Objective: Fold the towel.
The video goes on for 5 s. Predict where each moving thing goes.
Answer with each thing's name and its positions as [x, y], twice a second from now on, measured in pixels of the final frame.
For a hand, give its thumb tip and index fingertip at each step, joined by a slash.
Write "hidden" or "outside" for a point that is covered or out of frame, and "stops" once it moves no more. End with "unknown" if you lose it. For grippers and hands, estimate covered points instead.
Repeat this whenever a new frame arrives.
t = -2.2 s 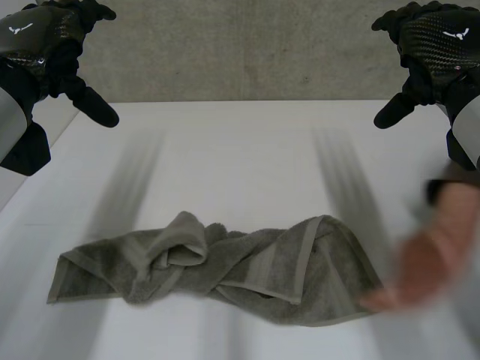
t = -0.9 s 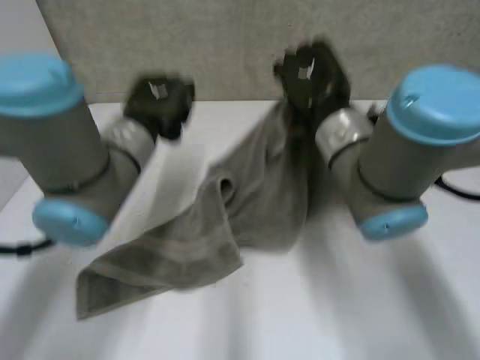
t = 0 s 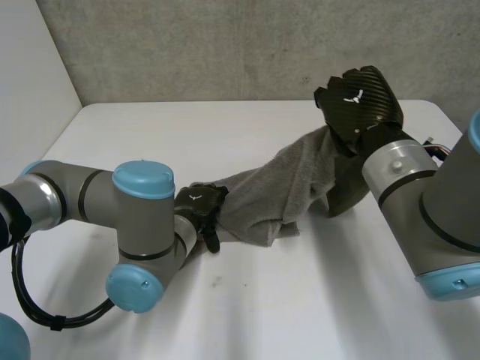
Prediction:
grey towel: [264, 196] [274, 194] [275, 196] [275, 202] [276, 203] [278, 204] [276, 205] [275, 203] [263, 204] [236, 77] [236, 180]
left robot hand: [215, 250]/[226, 193] [220, 210]/[232, 169] [209, 183]/[221, 138] [184, 193]/[198, 135] [187, 211]/[201, 172] [225, 236]/[240, 194] [235, 217]/[247, 189] [218, 191]/[229, 171] [175, 186]/[187, 168] outside [145, 229]/[161, 210]
right robot hand: [342, 146]/[328, 124] [372, 157]/[360, 135] [371, 162]/[358, 140] [367, 161]/[355, 139] [366, 164]/[354, 142] [364, 176]/[352, 154] [364, 183]/[351, 162] [380, 180]/[367, 161] [369, 169]/[356, 153] outside [353, 240]/[331, 218]

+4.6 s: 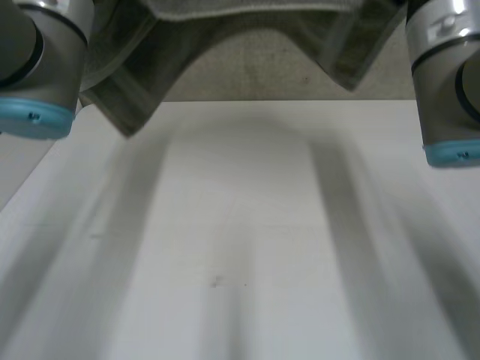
grey towel: [229, 22] [238, 219] [238, 215] [238, 215] [237, 173] [235, 92] [233, 11] [252, 184] [260, 206] [262, 210] [266, 211]
left robot hand: outside [145, 229]/[161, 210] [151, 249]/[177, 196] [154, 249]/[168, 213] outside outside outside [131, 214]/[144, 191] [119, 239]/[134, 214] [112, 230]/[125, 209] [111, 214]/[120, 197]
right robot hand: outside [353, 240]/[331, 218] [356, 216]/[341, 193] [356, 220]/[341, 196] outside outside outside [378, 220]/[359, 197] [396, 241]/[376, 204] [378, 266]/[353, 209] [333, 301]/[307, 246]

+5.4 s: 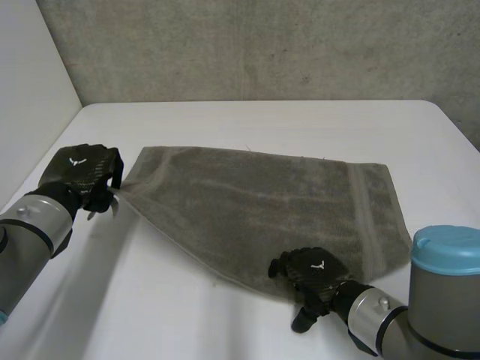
grey towel: [269, 211] [267, 209] [262, 206] [260, 146] [261, 78] [253, 182] [249, 183] stops
left robot hand: [109, 201]/[115, 187] [97, 197]/[104, 186] [101, 216]/[110, 207] outside outside [117, 193]/[127, 174] [93, 190]/[101, 171] [92, 192]/[99, 174] [98, 198]/[106, 179] stops
right robot hand: [298, 328]/[271, 274] [318, 296]/[303, 264] [352, 268]/[337, 244] outside outside [360, 224]/[336, 206] [387, 240]/[373, 206] [387, 248]/[374, 212] [376, 249]/[362, 218] [374, 237]/[362, 217] [376, 226]/[362, 210]

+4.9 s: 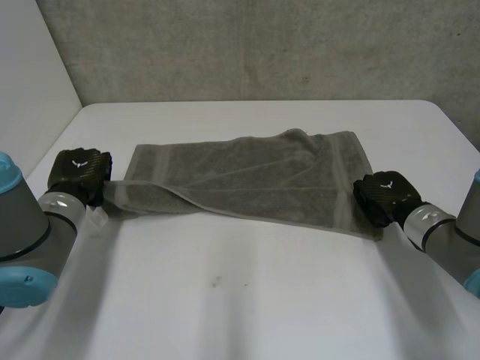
grey towel: [247, 182] [247, 182] [247, 182] [247, 181] [247, 181] [247, 181] [247, 180] [259, 210] [263, 233] [260, 209] [259, 201]
left robot hand: [100, 201]/[107, 182] [101, 203]/[108, 183] [101, 203]/[108, 183] [101, 204]/[108, 184] [101, 205]/[109, 185] [101, 205]/[109, 185] [101, 205]/[109, 185] [96, 238]/[107, 220] [98, 254]/[115, 235] [127, 187]/[139, 171] [134, 164]/[145, 136]
right robot hand: [377, 224]/[363, 209] [369, 236]/[359, 214] [366, 234]/[357, 213] [367, 223]/[359, 206] [365, 222]/[358, 204] [363, 224]/[355, 207] [367, 214]/[359, 202] [414, 248]/[395, 234] [434, 257]/[414, 241] [402, 195]/[389, 182] [392, 169]/[381, 143]

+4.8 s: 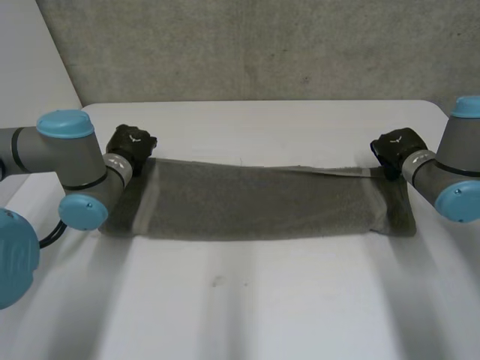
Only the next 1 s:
left robot hand: [139, 170]/[149, 155] [125, 155]/[138, 108] [122, 176]/[132, 110]
right robot hand: [391, 176]/[381, 164] [392, 159]/[382, 113] [394, 205]/[383, 156]

